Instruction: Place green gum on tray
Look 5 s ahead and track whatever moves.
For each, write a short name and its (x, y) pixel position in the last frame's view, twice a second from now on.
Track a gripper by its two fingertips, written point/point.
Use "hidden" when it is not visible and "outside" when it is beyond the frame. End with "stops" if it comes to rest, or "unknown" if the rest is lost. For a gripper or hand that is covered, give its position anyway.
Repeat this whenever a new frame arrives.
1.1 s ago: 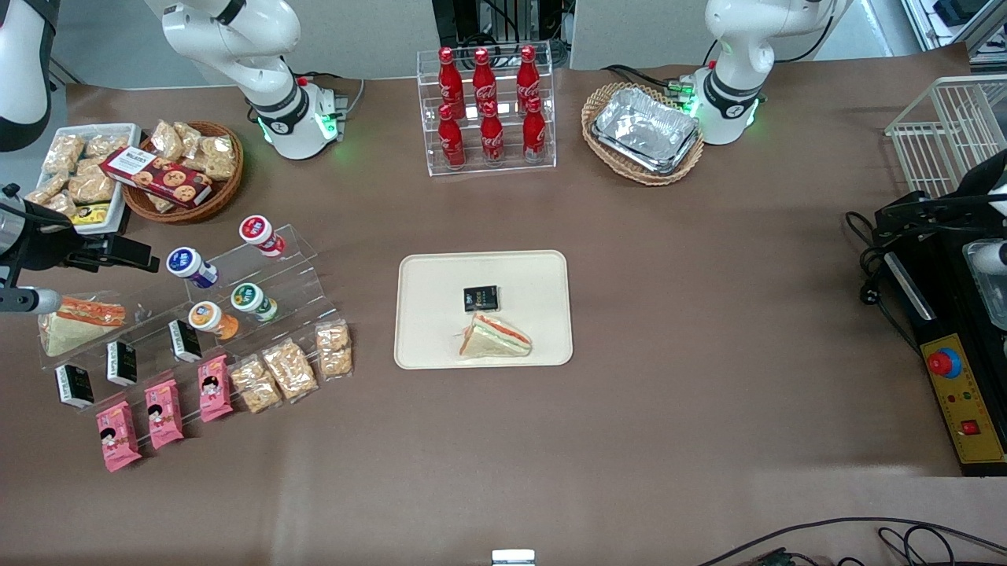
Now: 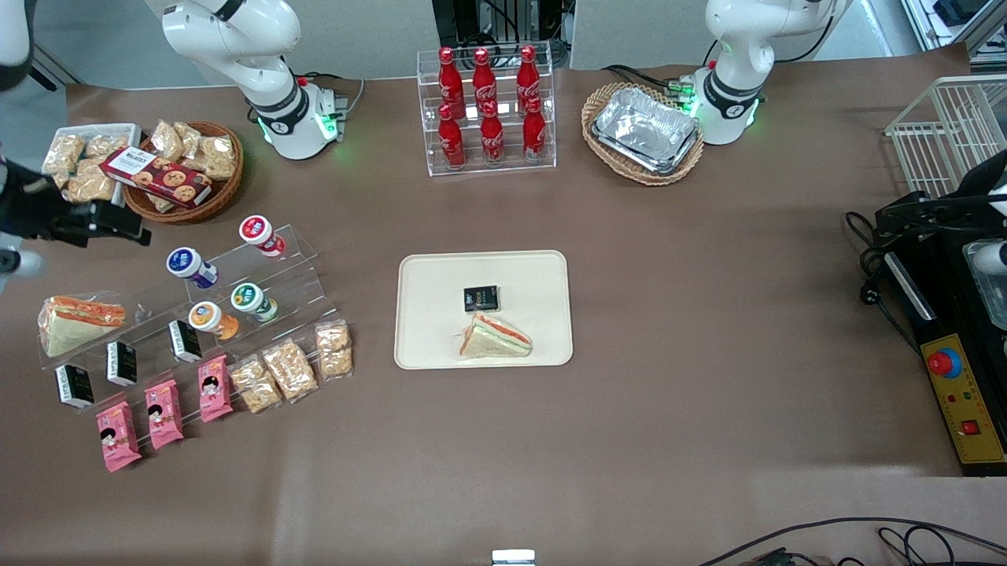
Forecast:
green-lidded gum bottle: (253, 300) (253, 300) (253, 300) (253, 300) (253, 300) (253, 300) (253, 300) (247, 298) (237, 294) (226, 290) (191, 263)
gripper: (92, 240)/(148, 238) (127, 244)/(179, 241) (175, 268)/(222, 266) (207, 291)/(251, 289) (218, 297)/(261, 296) (225, 298)/(267, 296) (234, 301)/(272, 299) (240, 302)/(272, 300) (243, 303)/(270, 301) (210, 294)/(239, 290) (159, 259)/(193, 254)

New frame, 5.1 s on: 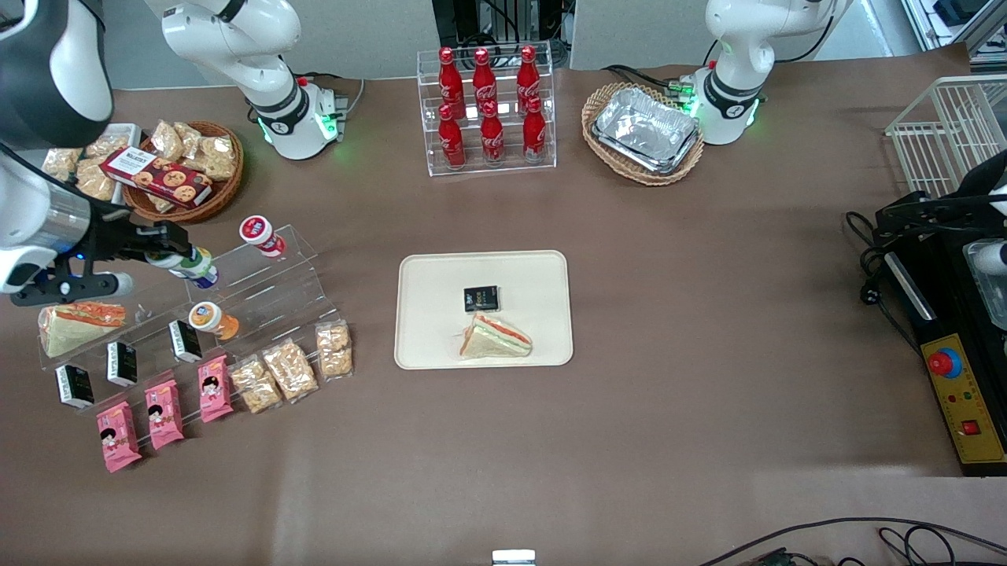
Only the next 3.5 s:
green-lidded gum bottle: (187, 259) (272, 267) (358, 275) (391, 279) (410, 283) (428, 286) stops
gripper: (156, 256)/(189, 251) (228, 237)/(263, 234) (339, 265)/(370, 264) (390, 273)/(418, 274) (414, 276)/(439, 278) (415, 284)/(440, 286) (401, 289)/(441, 293) (310, 295)/(355, 298)

